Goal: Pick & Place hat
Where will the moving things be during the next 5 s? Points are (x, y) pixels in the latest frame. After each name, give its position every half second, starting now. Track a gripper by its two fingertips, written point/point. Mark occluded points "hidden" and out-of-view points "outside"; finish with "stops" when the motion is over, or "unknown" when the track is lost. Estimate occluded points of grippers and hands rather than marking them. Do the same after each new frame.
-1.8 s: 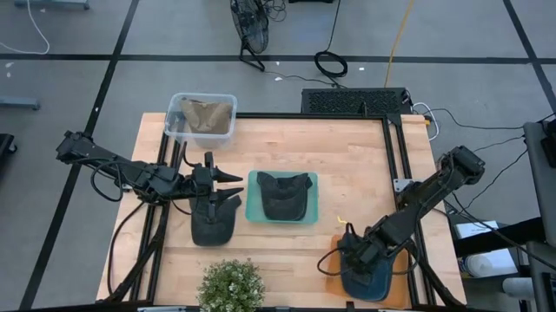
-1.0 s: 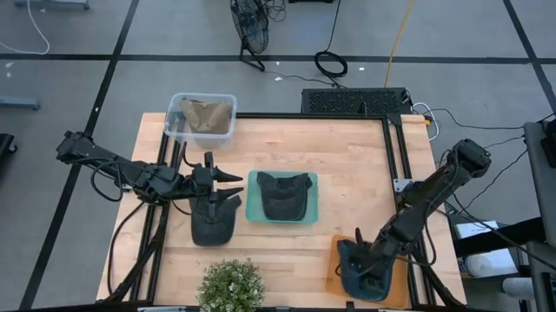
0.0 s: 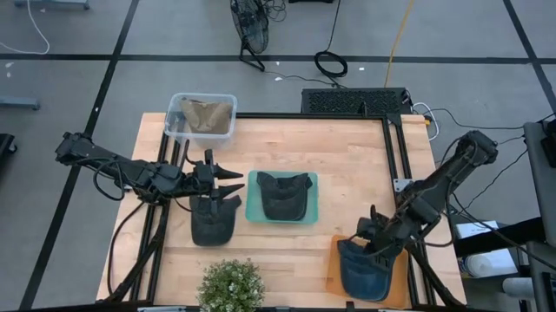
orange tray: (367, 271) (367, 271) (367, 271) (367, 271) (367, 271) (367, 272) (368, 273) (370, 273) (371, 273) (367, 270) (357, 265)
robot's right gripper: (364, 256)/(364, 254) (356, 258)/(356, 254) (357, 245)/(357, 243) (370, 274)/(370, 261) (368, 274)/(367, 262) (372, 272)/(372, 270) (377, 281)/(377, 281) (375, 276)/(376, 274) (381, 273)/(383, 269) (369, 266)/(370, 262) (363, 266)/(364, 263)

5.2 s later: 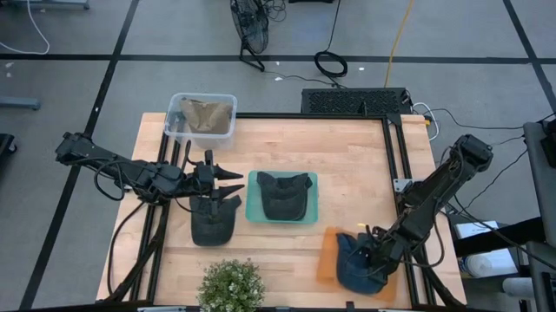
robot's right gripper: (366, 266)/(366, 263) (366, 261)/(367, 257) (359, 252)/(360, 248) (332, 222)/(332, 217) (335, 227)/(335, 226) (351, 271)/(351, 271) (368, 271)/(368, 271) (373, 275)/(373, 275) (361, 257)/(361, 257) (330, 247)/(330, 247) (315, 248)/(315, 248)

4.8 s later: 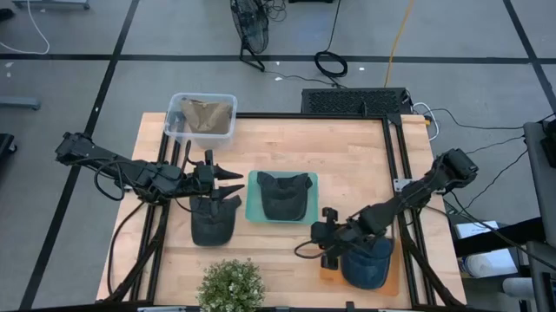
blue cap: (367, 259) (374, 265) (375, 268) (376, 270) stops
orange tray: (361, 260) (370, 268) (372, 270) (374, 272) stops
robot's left gripper: (244, 176)/(245, 185) (244, 177)/(245, 185) (244, 177)/(245, 185) (244, 177)/(245, 185) (244, 177)/(245, 185) (244, 177)/(245, 185) (244, 175)/(245, 183) (247, 185)/(248, 193) (223, 195)/(224, 200) (201, 209)/(201, 212) (198, 204)/(202, 218)
robot's right gripper: (312, 242)/(312, 242) (324, 265)/(324, 265) (341, 226)/(341, 226) (356, 238)/(356, 238) (357, 242)/(357, 242) (357, 226)/(357, 226) (320, 209)/(320, 209) (318, 187)/(318, 187) (318, 185)/(318, 185) (303, 183)/(303, 183) (301, 186)/(301, 186)

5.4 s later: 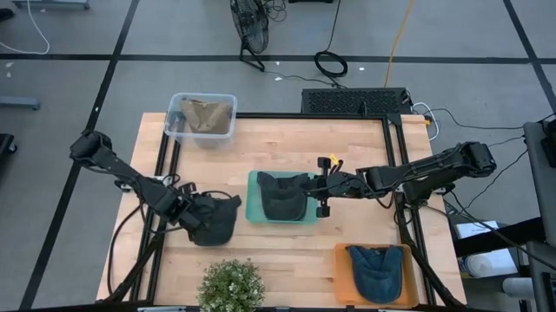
dark gray cap: (214, 220) (214, 222) (214, 223) (210, 217) (217, 207) (251, 198) (280, 195) (285, 196) stops
robot's left gripper: (201, 206)/(204, 219) (203, 204)/(205, 217) (204, 217)/(204, 219) (202, 214)/(202, 215) (206, 199)/(206, 199) (241, 195)/(241, 195) (272, 187)/(272, 188) (280, 188)/(280, 188) (276, 187)/(276, 188) (278, 186)/(279, 187) (278, 189)/(278, 191)
robot's right gripper: (301, 184)/(301, 184) (298, 183)/(298, 183) (298, 185)/(298, 185) (298, 185)/(298, 185) (303, 186)/(303, 186) (310, 181)/(310, 181) (313, 181)/(313, 181) stops

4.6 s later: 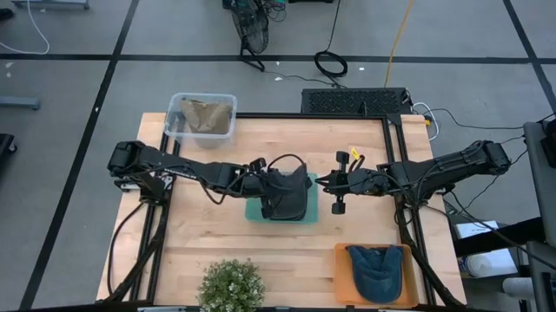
robot's left gripper: (279, 187)/(279, 188) (279, 190)/(279, 192) (277, 184)/(279, 190) (278, 198)/(279, 205) (271, 182)/(273, 188) (265, 176)/(268, 181) (265, 176)/(268, 181) (266, 177)/(269, 183) (267, 177)/(270, 183) (266, 177)/(269, 183) (261, 183)/(263, 189)
robot's right gripper: (315, 179)/(315, 179) (316, 179)/(316, 179) (316, 181)/(316, 181) (308, 180)/(308, 180) (291, 185)/(291, 185) (291, 184)/(291, 184) (297, 185)/(297, 185) (296, 183)/(296, 183) (297, 166)/(297, 166) (302, 176)/(302, 176) (298, 172)/(298, 172)

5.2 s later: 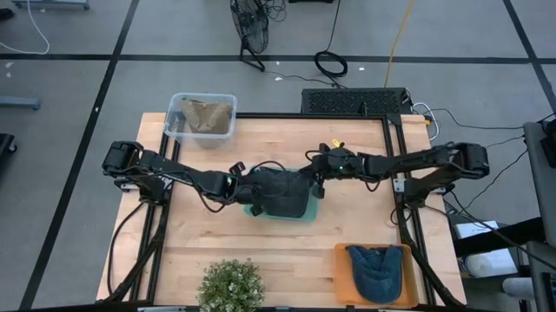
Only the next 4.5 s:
robot's left gripper: (259, 182)/(262, 188) (259, 179)/(262, 185) (266, 174)/(269, 179) (263, 178)/(267, 183) (263, 183)/(267, 188) (265, 192)/(268, 197) (264, 199)/(266, 205) (253, 180)/(256, 186) (233, 175)/(237, 180) (232, 187)/(235, 192)
robot's right gripper: (299, 170)/(299, 170) (302, 179)/(302, 179) (298, 188)/(298, 188) (297, 189)/(297, 189) (301, 190)/(301, 190) (301, 190)/(301, 190) (301, 189)/(301, 189) (319, 178)/(320, 176) (321, 179)/(322, 177) (317, 184)/(317, 182)

